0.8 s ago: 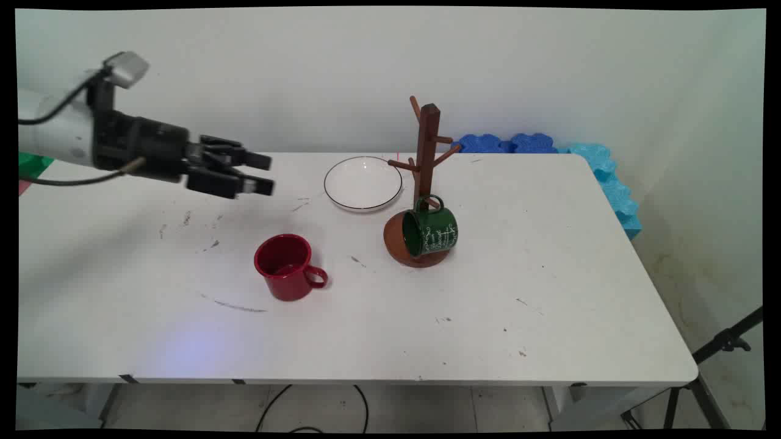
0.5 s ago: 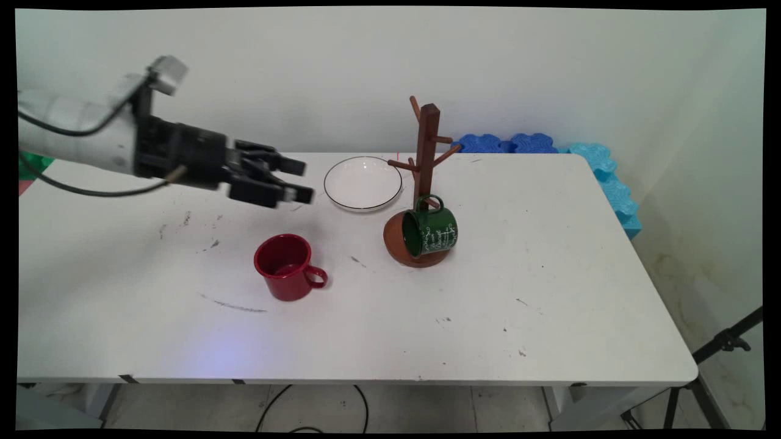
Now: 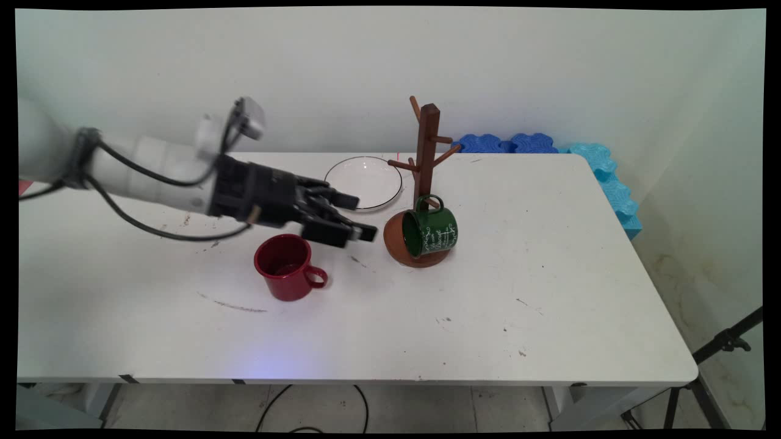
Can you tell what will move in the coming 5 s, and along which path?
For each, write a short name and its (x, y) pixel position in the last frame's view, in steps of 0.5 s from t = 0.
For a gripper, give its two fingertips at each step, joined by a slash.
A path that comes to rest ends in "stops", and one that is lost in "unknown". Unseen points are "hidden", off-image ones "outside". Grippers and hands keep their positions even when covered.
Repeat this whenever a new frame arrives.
green patterned mug: (430, 229) (430, 229) (430, 229) (430, 229) (430, 229) (431, 228) (433, 227) (434, 226) (441, 223) (448, 229) (450, 249)
black robot gripper: (375, 234)/(358, 204) (390, 246)/(368, 218) (406, 259)/(378, 232) (417, 265)/(387, 240) (430, 265)/(400, 241) (438, 260)/(412, 239) (439, 253)/(422, 238) (440, 246)/(433, 237) (445, 243)/(441, 237) (455, 249)/(449, 243) (455, 271)/(449, 263)

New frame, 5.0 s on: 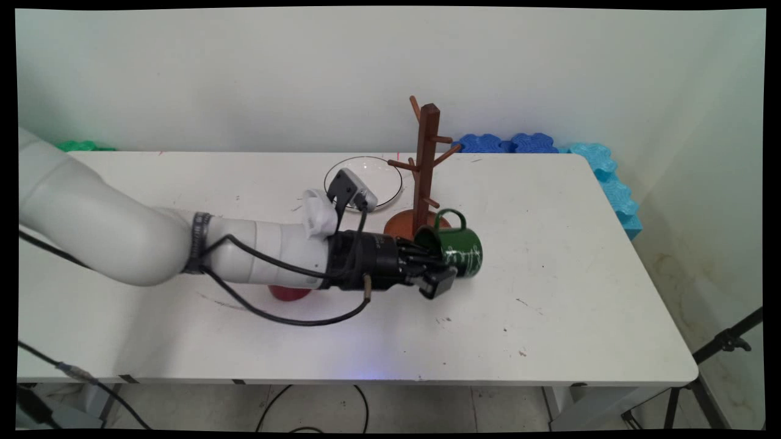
green patterned mug: (450, 249) (429, 255) (410, 237) (385, 211) (352, 189) (319, 177) (309, 175) (314, 182) (319, 193) (320, 202) (321, 212)
black robot gripper: (455, 271)/(449, 263) (429, 278)/(425, 269) (408, 260)/(404, 251) (380, 235)/(379, 227) (344, 212)/(345, 203) (309, 195)/(311, 188) (301, 192)/(304, 186) (306, 201)/(308, 193) (308, 211)/(311, 204) (309, 220)/(311, 213) (309, 228)/(311, 222)

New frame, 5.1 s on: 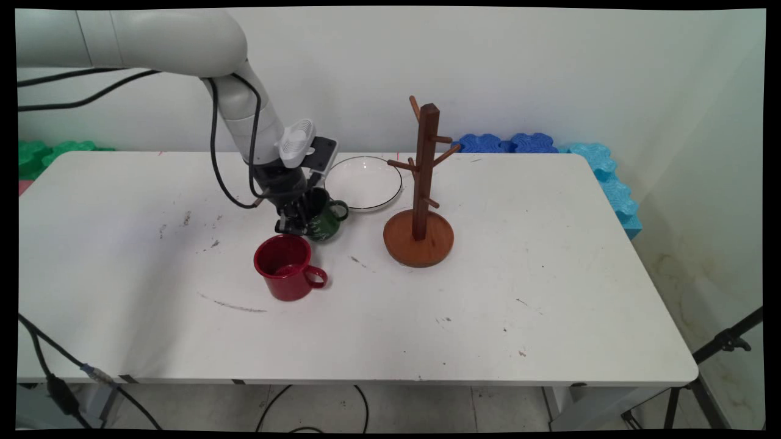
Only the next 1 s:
red mug: (287, 267) (278, 270) (268, 273)

